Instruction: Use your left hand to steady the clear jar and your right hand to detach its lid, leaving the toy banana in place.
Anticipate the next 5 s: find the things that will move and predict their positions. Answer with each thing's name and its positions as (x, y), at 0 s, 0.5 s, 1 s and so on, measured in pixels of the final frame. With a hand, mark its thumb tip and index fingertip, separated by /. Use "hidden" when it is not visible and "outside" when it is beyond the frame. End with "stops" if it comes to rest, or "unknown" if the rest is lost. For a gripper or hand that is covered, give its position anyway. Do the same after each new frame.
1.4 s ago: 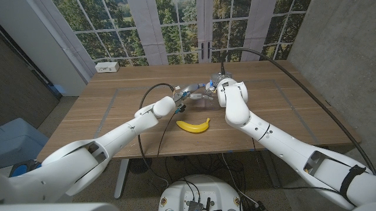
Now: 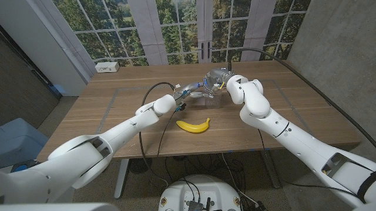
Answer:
round silver jar lid: (213, 85) (213, 79) (215, 75) (218, 73) (221, 72) (226, 72) (233, 73) (239, 76) (243, 81) (246, 88) (246, 94)
left robot hand: (213, 97)/(205, 84) (213, 96)/(206, 84) (213, 95)/(206, 84) (213, 94)/(207, 82) (214, 91)/(207, 79) (211, 86)/(203, 74) (203, 78)/(197, 68) (194, 69)/(192, 64) (186, 67)/(188, 63) (180, 67)/(183, 61) (179, 67)/(182, 60)
right robot hand: (211, 93)/(205, 84) (213, 86)/(207, 79) (216, 82)/(209, 76) (219, 80)/(211, 75) (222, 79)/(214, 73) (225, 79)/(219, 70) (230, 79)/(226, 71) (236, 81)/(232, 74) (241, 87)/(237, 80) (244, 94)/(239, 89) (245, 99)/(240, 94)

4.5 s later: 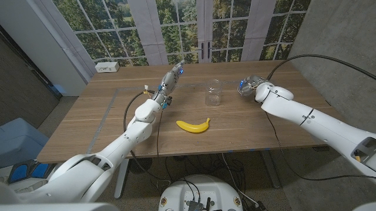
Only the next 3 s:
round silver jar lid: (246, 88) (246, 94) (243, 97) stops
right robot hand: (244, 94)/(239, 89) (245, 99)/(240, 94) (239, 96)/(238, 100) (236, 89)/(239, 91) (236, 81)/(241, 75) (239, 75)/(239, 71) (240, 71)/(238, 68)

